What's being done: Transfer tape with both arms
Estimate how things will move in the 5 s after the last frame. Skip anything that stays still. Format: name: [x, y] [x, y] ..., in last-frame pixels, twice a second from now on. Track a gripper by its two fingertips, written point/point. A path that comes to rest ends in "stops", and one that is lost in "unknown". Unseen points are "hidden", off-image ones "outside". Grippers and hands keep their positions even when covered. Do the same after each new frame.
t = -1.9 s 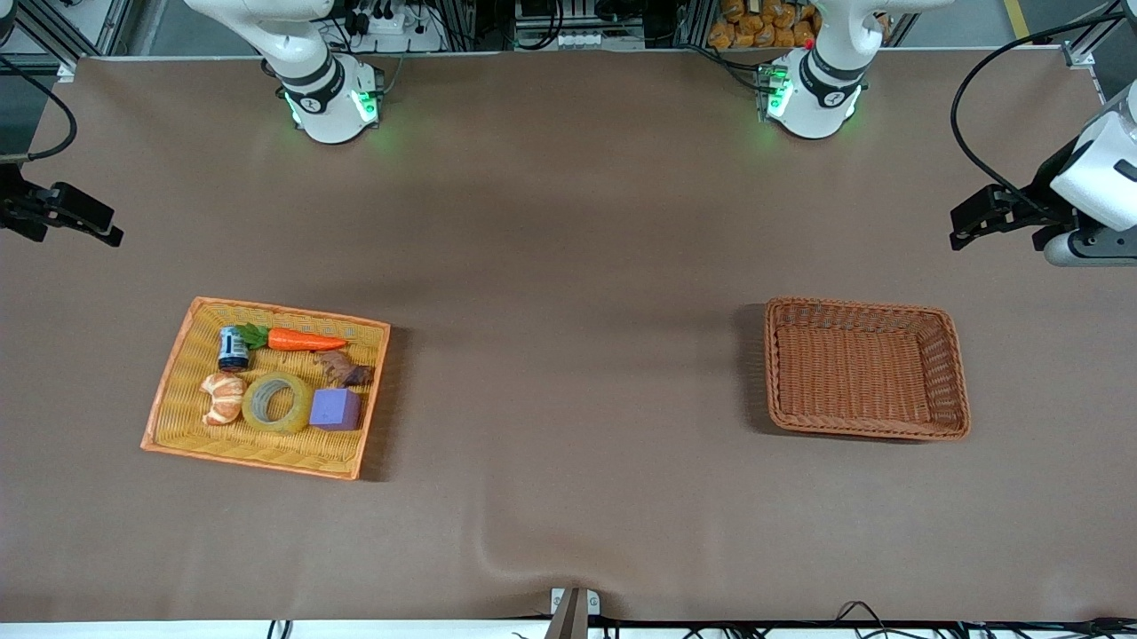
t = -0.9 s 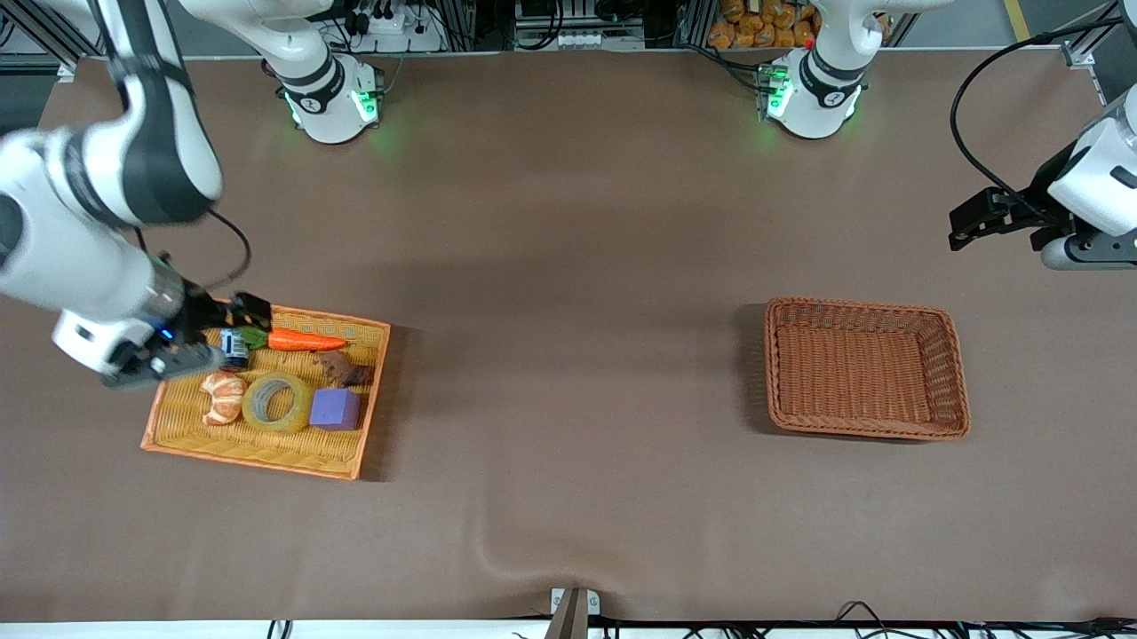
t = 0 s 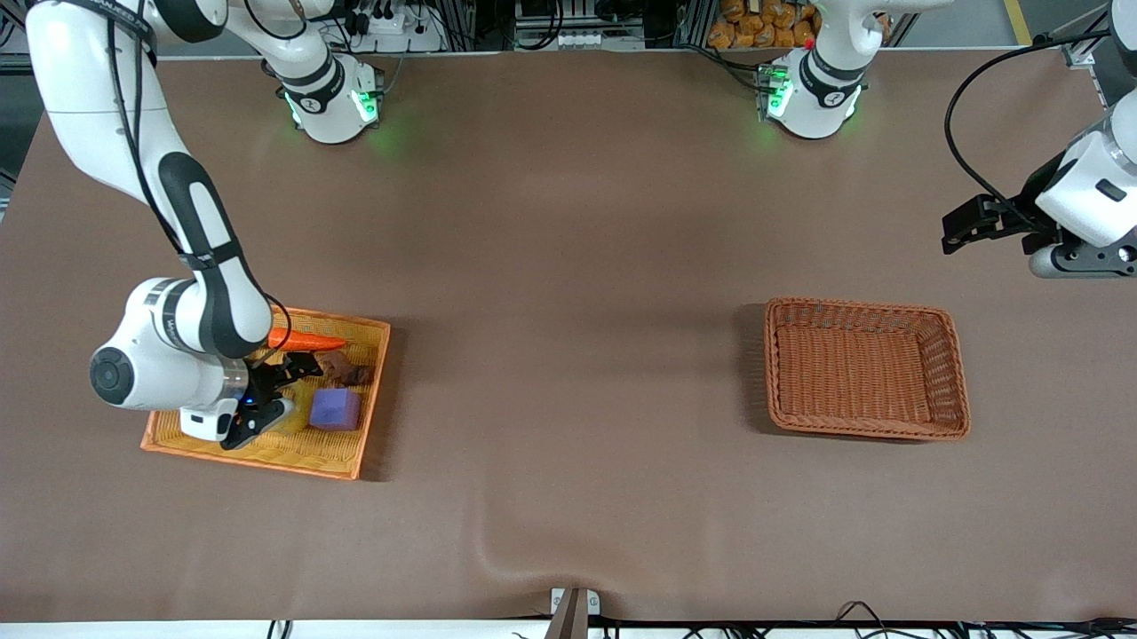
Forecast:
yellow tape roll: [277, 403] [277, 403] [238, 400] [318, 377] [489, 344] [586, 330] [599, 332] stops
robot's left gripper: [948, 248]/[1021, 248] [947, 248]/[1020, 248] [946, 250]/[1019, 250] [945, 250]/[1018, 250] [947, 250]/[1020, 250] [945, 256]/[1017, 256] [935, 264]/[1006, 264] [889, 266]/[955, 265] [786, 284]/[849, 286] [696, 316]/[754, 318] [636, 323]/[688, 322]
robot's right gripper: [281, 396]/[317, 371] [295, 392]/[309, 381] [273, 389]/[283, 381] [312, 358]/[324, 350] [525, 320]/[537, 313] [608, 319]/[619, 313] [607, 332]/[632, 318] [479, 332]/[534, 317] [259, 289]/[321, 291] [117, 267]/[183, 270] [96, 262]/[162, 264]

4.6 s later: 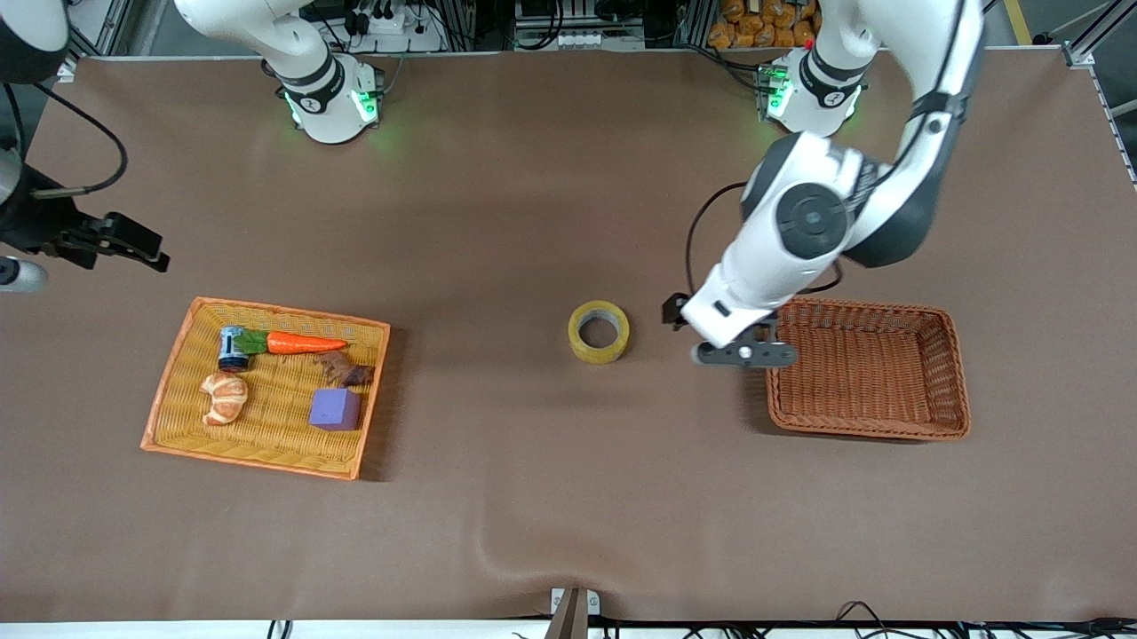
yellow tape roll: [599, 332] [599, 332] [599, 332] [599, 332] [597, 334] [687, 359] [789, 359] [816, 362] [832, 366] stops
robot's left gripper: [679, 323]/[736, 325] [629, 320]/[681, 319] [603, 320]/[651, 317] [603, 322]/[632, 319] [614, 327]/[624, 325] [703, 355]/[715, 353] [816, 359]/[829, 358] [867, 366]/[879, 365] [855, 370]/[881, 369] [883, 370]/[940, 369] [944, 307]/[1014, 307]
robot's right gripper: [100, 263]/[166, 266] [94, 261]/[160, 264] [92, 259]/[157, 262] [72, 253]/[142, 251] [72, 254]/[142, 256] [77, 262]/[145, 265] [69, 271]/[137, 274] stops

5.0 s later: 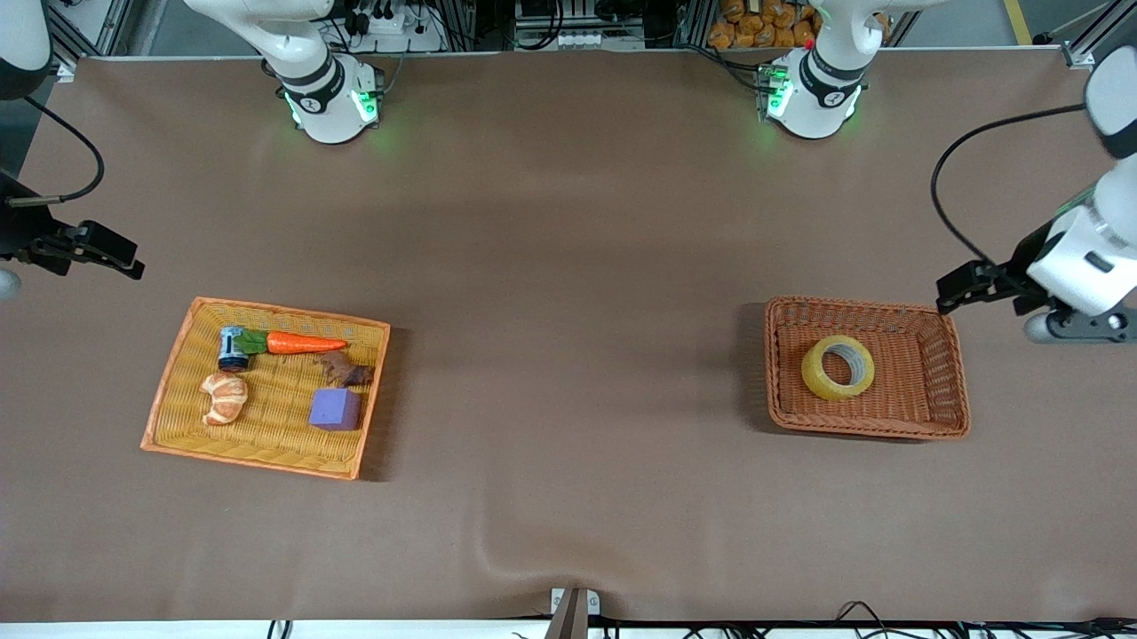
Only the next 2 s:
robot's left gripper: [940, 310]/[1010, 310] [958, 280]/[1031, 279] [957, 236]/[1032, 235] [956, 231]/[1031, 230] unknown

